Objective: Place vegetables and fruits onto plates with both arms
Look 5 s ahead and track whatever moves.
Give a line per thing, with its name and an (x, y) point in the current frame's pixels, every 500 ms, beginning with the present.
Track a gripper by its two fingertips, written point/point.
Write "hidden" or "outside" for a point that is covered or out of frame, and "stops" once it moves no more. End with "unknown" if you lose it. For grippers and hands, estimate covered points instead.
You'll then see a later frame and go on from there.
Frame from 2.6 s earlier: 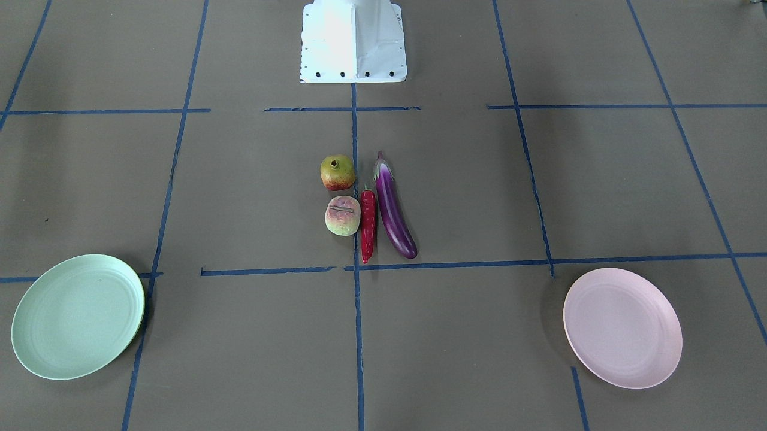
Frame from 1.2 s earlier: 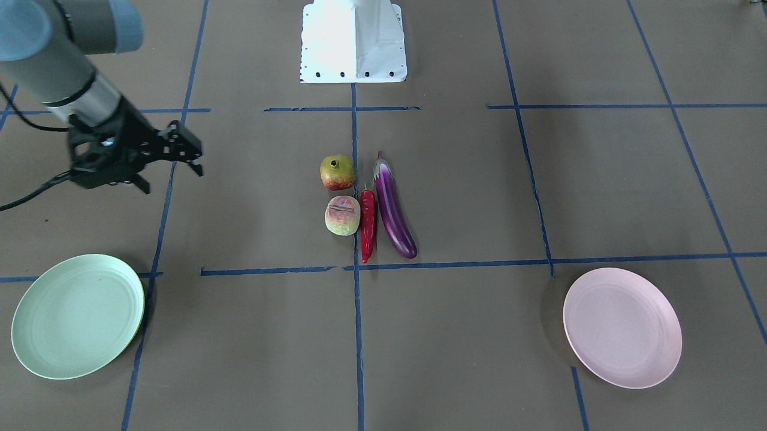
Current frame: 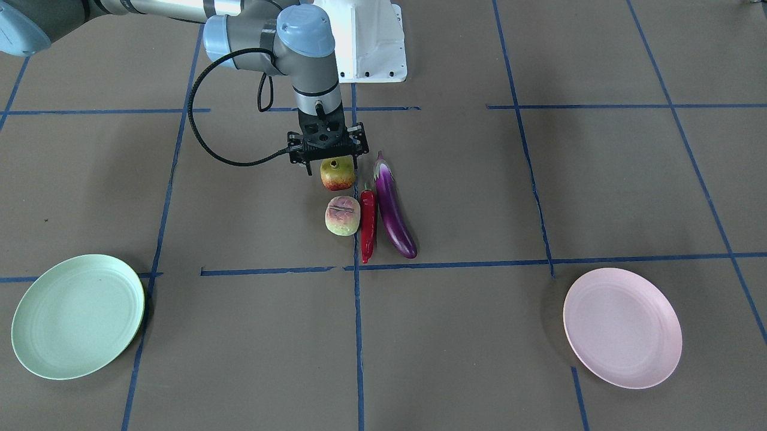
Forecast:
green-red pomegranate: (338, 172) (331, 167) (323, 162) (282, 182) (210, 225) (138, 268) (102, 289) stops
robot's left gripper: outside outside outside outside stops
robot's right gripper: (353, 168)/(312, 174) (356, 175)/(316, 180) (352, 167)/(319, 171) (289, 181)/(249, 185) (170, 249)/(124, 259) (119, 286)/(77, 299) (131, 275)/(78, 291) (251, 246)/(203, 256) (372, 203)/(327, 207) (373, 202)/(329, 206) (363, 208)/(320, 212)

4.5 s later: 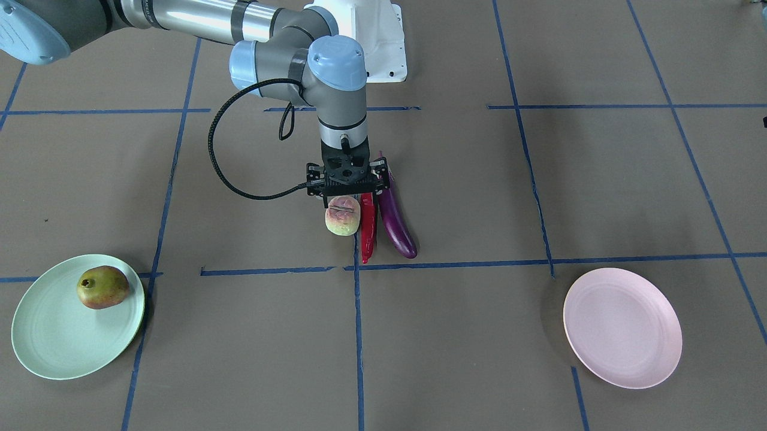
pale green-pink peach: (343, 215) (343, 215) (341, 217) (317, 233) (225, 258) (131, 283) (37, 308) (50, 292) (61, 280) (55, 282) (53, 283)
robot's left gripper: outside outside outside outside outside/(766, 123) outside/(766, 123) outside/(766, 122) outside/(766, 123) outside outside outside/(743, 137)
robot's right gripper: (372, 203)/(328, 207) (363, 209)/(320, 212) (361, 211)/(325, 214) (336, 226)/(301, 229) (187, 266)/(145, 276) (55, 276)/(11, 292) (49, 295)/(9, 311) (58, 291)/(7, 312) outside outside outside

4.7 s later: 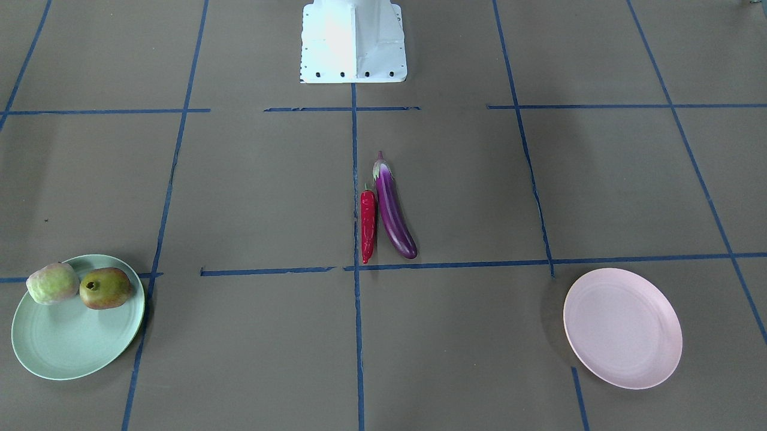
long purple eggplant: (393, 210) (393, 210) (393, 210) (394, 210) (394, 211) (395, 212) (436, 228) (522, 262) (645, 323) (636, 331) (638, 331)
robot's left gripper: outside (751, 149)/(702, 140) (587, 150)/(541, 146) (450, 154)/(408, 158) (406, 167)/(367, 173) (395, 177)/(371, 180) (405, 187)/(390, 190) (511, 222)/(495, 226) (628, 275)/(614, 278) (644, 279)/(607, 283) (587, 250)/(542, 254)

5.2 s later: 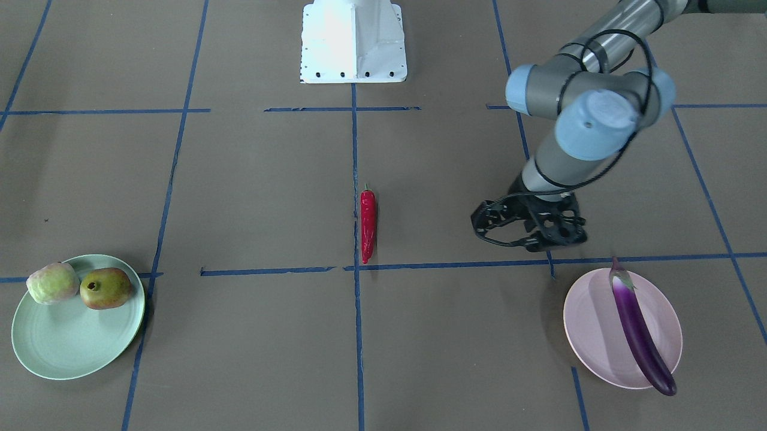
red chili pepper: (368, 224) (368, 224) (368, 224) (370, 225) (378, 229) (460, 261) (552, 297) (606, 317) stops
robot's left gripper: (526, 229)/(483, 235) (420, 200)/(379, 207) (388, 195)/(352, 202) (379, 199)/(358, 203) (380, 204)/(368, 207) (489, 237)/(476, 241) (604, 275)/(590, 279) (639, 277)/(605, 283) (740, 255)/(688, 251) outside outside

